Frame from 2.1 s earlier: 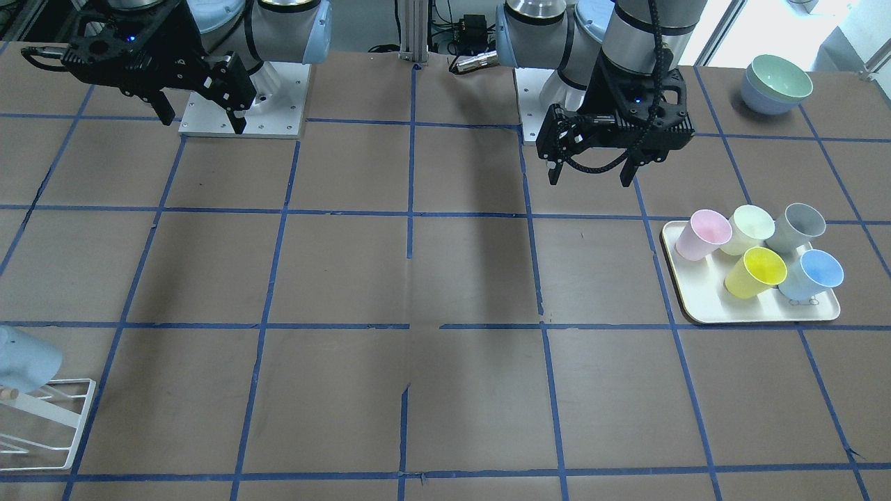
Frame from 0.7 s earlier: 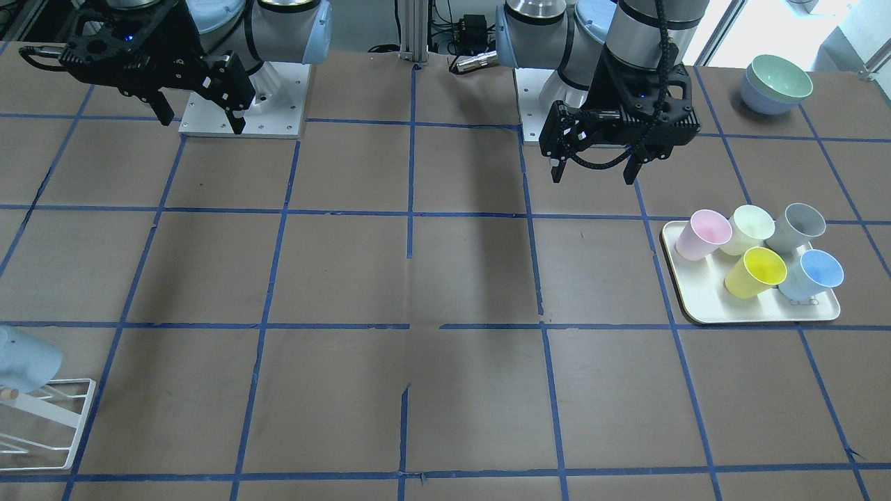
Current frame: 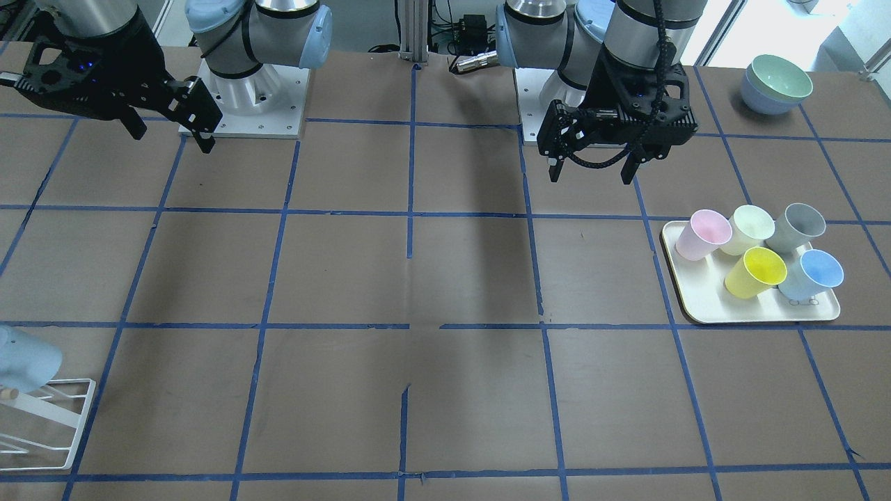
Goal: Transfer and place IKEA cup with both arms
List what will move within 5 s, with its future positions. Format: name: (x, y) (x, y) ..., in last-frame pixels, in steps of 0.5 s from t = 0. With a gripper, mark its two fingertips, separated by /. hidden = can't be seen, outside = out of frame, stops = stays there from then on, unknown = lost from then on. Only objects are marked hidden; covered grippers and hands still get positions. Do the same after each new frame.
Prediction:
light blue cup: (22, 358) (22, 358) (22, 358) (22, 358) (22, 358) (22, 358) (22, 358) (22, 358) (19, 358) (16, 358) (8, 337)
robot's right gripper: (207, 148)/(144, 135) (137, 176)/(69, 167) (58, 213)/outside (29, 248)/outside (27, 300)/outside (29, 323)/outside (33, 336)/outside (37, 340)/outside (28, 343)/outside (19, 339)/outside outside

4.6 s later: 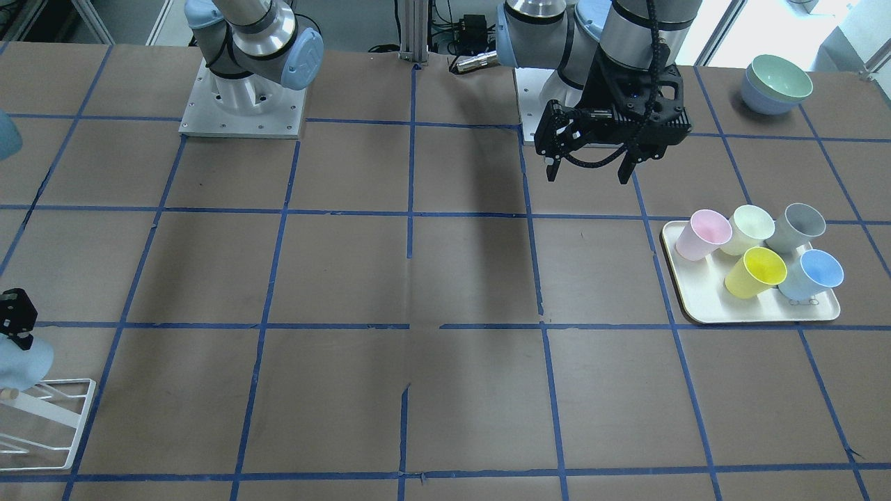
light blue cup: (15, 358) (6, 333) (0, 301) (89, 284) (207, 269) (362, 213) (374, 187) (385, 161) (404, 136) (442, 117) (449, 116)
robot's left gripper: (619, 181)/(554, 178) (622, 181)/(557, 178) (629, 184)/(566, 174) (612, 190)/(562, 172) (552, 190)/(524, 160) (510, 167)/(503, 119) (490, 140)/(490, 82) (472, 119)/(473, 53) (469, 120)/(470, 52) (462, 114)/(461, 63) (454, 94)/(454, 84)
robot's right gripper: (15, 337)/outside outside outside (79, 262)/(22, 269) (249, 251)/(202, 257) (369, 190)/(331, 209) (377, 132)/(363, 162) (362, 129)/(367, 155) (407, 117)/(407, 141) (428, 106)/(425, 129) (437, 102)/(433, 125)

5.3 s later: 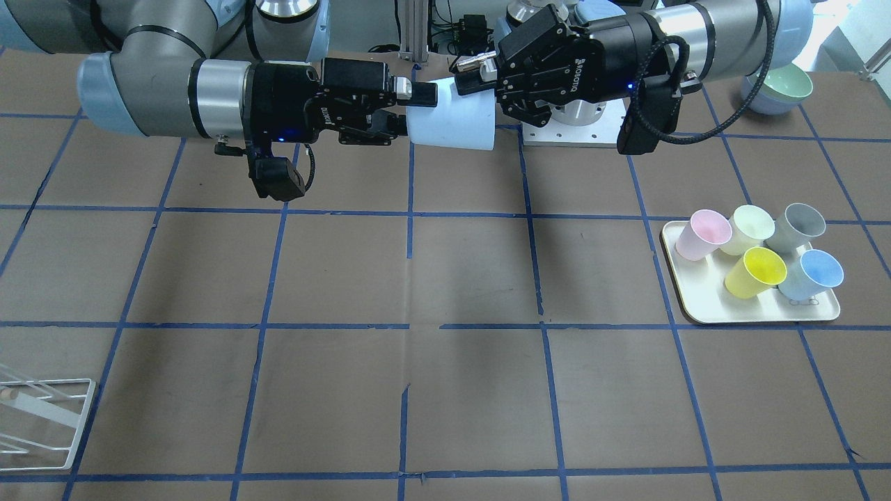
light blue cup: (452, 116) (467, 136) (509, 162) (606, 197) (694, 231) (707, 259) (710, 266) (713, 273) stops
robot's left gripper: (454, 89)/(454, 85) (455, 93)/(455, 90) (494, 155)/(492, 153) (587, 207)/(585, 206) (676, 226)/(673, 225) (687, 257)/(685, 257) (698, 264)/(696, 264) (703, 274)/(701, 275) (701, 277)/(699, 277) (701, 279)/(697, 279) (722, 272)/(681, 274)
robot's right gripper: (435, 103)/(430, 128) (394, 142)/(397, 157) (307, 202)/(321, 203) (291, 212)/(274, 206) (273, 191)/(235, 180) (251, 174)/(191, 161) (244, 169)/(181, 157) (242, 163)/(178, 152) stops

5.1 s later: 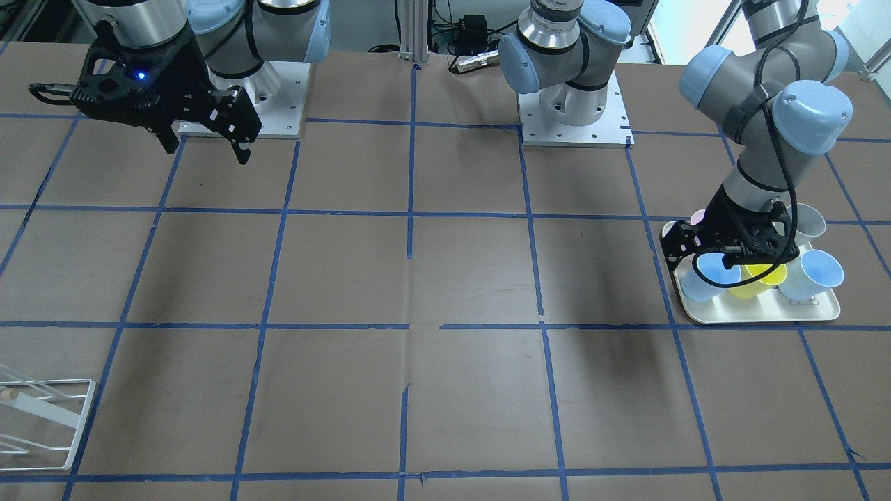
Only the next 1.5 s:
robot's left gripper: (720, 267)/(672, 268) (674, 235)/(618, 240) (620, 197)/(555, 199) (598, 182)/(531, 180)

